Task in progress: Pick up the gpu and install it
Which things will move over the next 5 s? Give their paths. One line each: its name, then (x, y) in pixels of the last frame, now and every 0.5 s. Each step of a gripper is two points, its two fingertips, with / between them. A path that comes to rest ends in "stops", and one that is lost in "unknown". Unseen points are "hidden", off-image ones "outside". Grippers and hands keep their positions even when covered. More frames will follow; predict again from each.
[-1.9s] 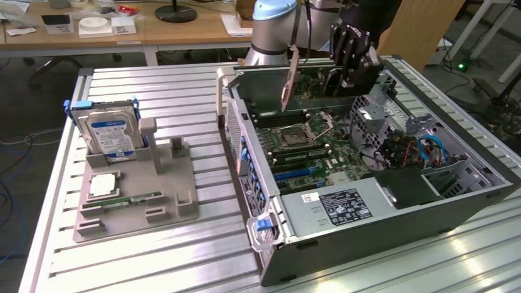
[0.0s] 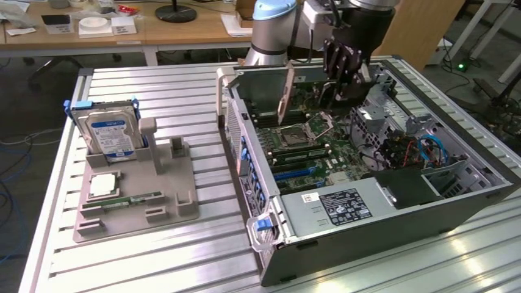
graphics card: (325, 94) (322, 99) (320, 103) (317, 108) (314, 112) (312, 117) (310, 122) (308, 127) (307, 132) (305, 136) (304, 139)
gripper: (329, 100)/(333, 106) (324, 104)/(329, 111) (324, 110)/(328, 116) (320, 114)/(324, 121) (319, 119)/(323, 126) (317, 123)/(320, 130) (317, 129)/(321, 136) (315, 134)/(319, 141) (313, 139)/(317, 146) (310, 142)/(314, 149) (309, 145)/(312, 152)

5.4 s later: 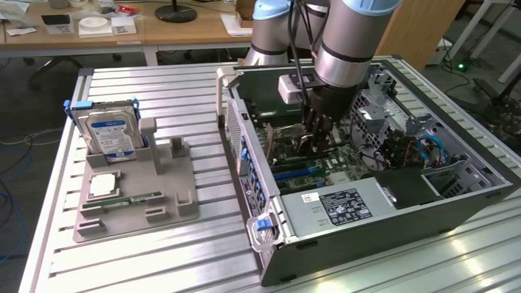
graphics card: (303, 142) (302, 144) (301, 147) (301, 148) (300, 149) (299, 152) (298, 154) (297, 156) stops
gripper: (308, 148)/(311, 155) (307, 151)/(310, 158) (306, 152)/(310, 159) (306, 153)/(309, 160) (305, 153)/(309, 160) (304, 156)/(307, 163) (301, 158)/(305, 166) (300, 161)/(303, 168) (299, 162)/(302, 169) stops

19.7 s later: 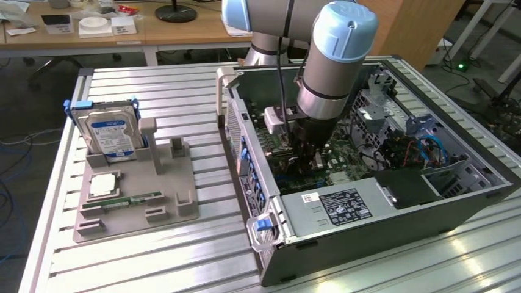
gripper: (295, 168)/(298, 175) (295, 169)/(298, 176) (295, 169)/(298, 176) (295, 169)/(298, 176) (294, 167)/(299, 177) (295, 165)/(299, 175) (296, 161)/(301, 171) (298, 156)/(302, 166) (299, 152)/(304, 162) (300, 148)/(305, 158) (302, 151)/(304, 155)

